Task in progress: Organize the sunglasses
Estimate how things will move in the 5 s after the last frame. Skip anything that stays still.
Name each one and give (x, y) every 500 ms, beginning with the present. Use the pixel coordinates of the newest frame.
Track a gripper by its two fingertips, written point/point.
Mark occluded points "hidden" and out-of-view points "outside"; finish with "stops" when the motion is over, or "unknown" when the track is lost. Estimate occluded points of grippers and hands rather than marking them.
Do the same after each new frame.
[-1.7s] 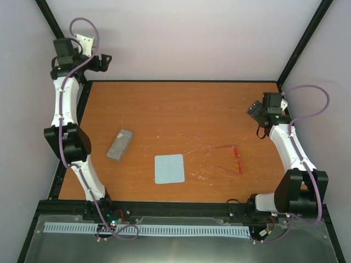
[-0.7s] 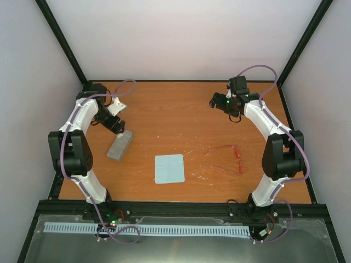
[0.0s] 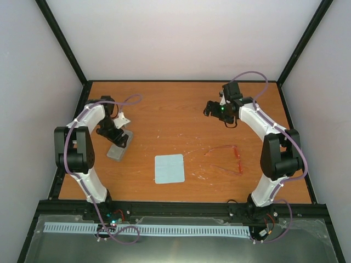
grey glasses case with green lining: (120, 145) (120, 145) (123, 139) (138, 120) (158, 106) (170, 96) (169, 96) (170, 99) (173, 102) (179, 105) (178, 105)
robot's left gripper: (110, 139)/(124, 147) (112, 143)/(126, 151) (113, 143)/(123, 149) (137, 111)/(145, 115) (167, 101)/(167, 104) (169, 98)/(167, 102) (169, 98)/(167, 103) (166, 99)/(167, 107) (166, 101)/(169, 108) (160, 100)/(165, 107) (158, 92)/(163, 100)
robot's right gripper: (204, 112)/(221, 118) (204, 114)/(220, 119) (205, 115)/(216, 118) (194, 106)/(204, 109) (184, 90)/(187, 88) (175, 91)/(175, 85) (168, 93)/(169, 90) (168, 96)/(170, 93) (170, 99)/(172, 97) (177, 101)/(179, 100) (176, 101)/(179, 98)

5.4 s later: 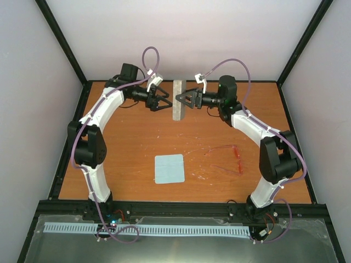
grey glasses case with green lining: (179, 100) (180, 100) (179, 99) (180, 101) (183, 100) (182, 99) (181, 97) (181, 91) (181, 87) (179, 96) (177, 113)
robot's left gripper: (170, 97)/(173, 106) (174, 99)/(174, 108) (177, 99)/(177, 107) (178, 104)/(179, 111) (175, 100)/(175, 106) (174, 98)/(176, 104) (169, 96)/(172, 102) (167, 98)/(169, 103) (175, 98)/(176, 101) (175, 95)/(175, 96) (162, 109)/(163, 111)
robot's right gripper: (176, 97)/(180, 94) (176, 97)/(181, 94) (176, 96)/(179, 93) (178, 101)/(181, 98) (183, 98)/(187, 95) (183, 98)/(187, 96) (183, 97)/(187, 94) (183, 88)/(187, 86) (183, 87)/(187, 84) (184, 89)/(192, 85) (226, 97)/(245, 99)

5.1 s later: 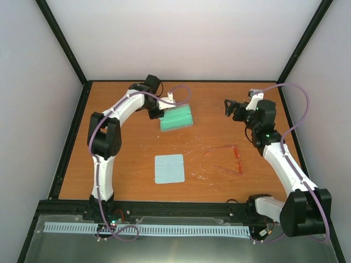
robot's left gripper: (161, 114)/(162, 116) (165, 112)/(166, 114) (167, 109)/(167, 111) (166, 102)/(168, 117) (152, 99)/(157, 106) (156, 140)/(160, 144) (154, 140)/(159, 144) (153, 141)/(158, 145) (153, 140)/(158, 145) (152, 142)/(158, 148) (157, 150)/(161, 155)
robot's right gripper: (226, 100)/(244, 103) (225, 102)/(242, 104) (223, 104)/(240, 106) (220, 107)/(237, 108) (198, 124)/(202, 122) (181, 153)/(185, 151) (180, 156)/(184, 154) (179, 158)/(182, 156) (178, 156)/(181, 154) (179, 156)/(179, 156) (180, 154)/(181, 154)

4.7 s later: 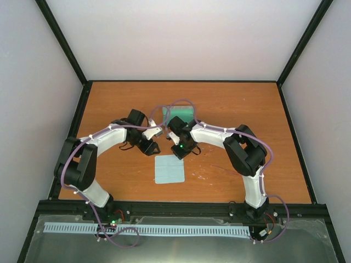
light blue cleaning cloth: (169, 169) (171, 168) (172, 166) (172, 164) (173, 163) (174, 161) (175, 157) (175, 157) (175, 160) stops
robot's left gripper: (154, 146)/(160, 152) (156, 150)/(160, 155) (156, 154)/(159, 158) (160, 151)/(162, 154) (162, 153)/(162, 153) (164, 145)/(164, 145) (164, 145)/(164, 145) (164, 149)/(164, 149) (165, 157)/(165, 157) (163, 158)/(164, 161) (161, 155)/(164, 159)
robot's right gripper: (179, 156)/(180, 155) (181, 154)/(181, 154) (181, 153)/(182, 153) (182, 152)/(182, 152) (183, 152)/(183, 152) (186, 144)/(186, 144) (187, 143)/(187, 142) (187, 149)/(188, 149) (187, 157)/(188, 157) (185, 162)/(186, 161) (184, 160)/(191, 156)

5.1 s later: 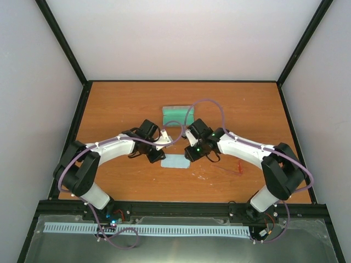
light blue cleaning cloth: (175, 161) (175, 161) (175, 161) (175, 161) (175, 159) (176, 155) (176, 151) (177, 137) (177, 125) (178, 121) (178, 120)
robot's left gripper: (162, 154)/(165, 158) (162, 152)/(165, 156) (162, 151)/(165, 155) (162, 153)/(164, 156) (161, 154)/(163, 157) (163, 156)/(163, 156) (165, 146)/(165, 146) (165, 133)/(165, 133) (164, 120)/(164, 120) (166, 115)/(166, 115) (164, 116)/(164, 116)
robot's right gripper: (186, 157)/(192, 153) (187, 158)/(193, 155) (188, 157)/(188, 157) (188, 157)/(188, 157) (188, 157)/(188, 157) (188, 156)/(188, 156) (187, 146)/(188, 146) (189, 132)/(190, 132) (190, 122)/(190, 122) (191, 117)/(192, 117) (189, 116)/(190, 116)

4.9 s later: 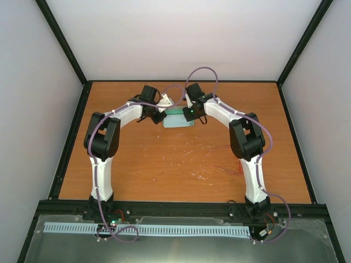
red translucent sunglasses: (228, 159) (228, 159) (228, 159) (228, 159) (228, 159) (228, 159) (228, 159) (228, 159) (228, 159) (227, 161) (217, 113)
robot's left gripper: (164, 116)/(164, 116) (164, 115)/(164, 115) (166, 113)/(166, 113) (164, 112)/(167, 115) (161, 115)/(165, 120) (156, 115)/(162, 122) (153, 115)/(160, 123) (153, 116)/(160, 124) (153, 117)/(160, 125) (154, 116)/(161, 123) (167, 83)/(170, 87)
robot's right gripper: (189, 116)/(190, 116) (189, 116)/(189, 116) (191, 116)/(191, 116) (189, 117)/(193, 115) (190, 116)/(197, 114) (210, 120)/(220, 119) (228, 156)/(238, 156) (231, 164)/(244, 163) (235, 160)/(241, 160) (237, 162)/(237, 162) (228, 114)/(228, 114)

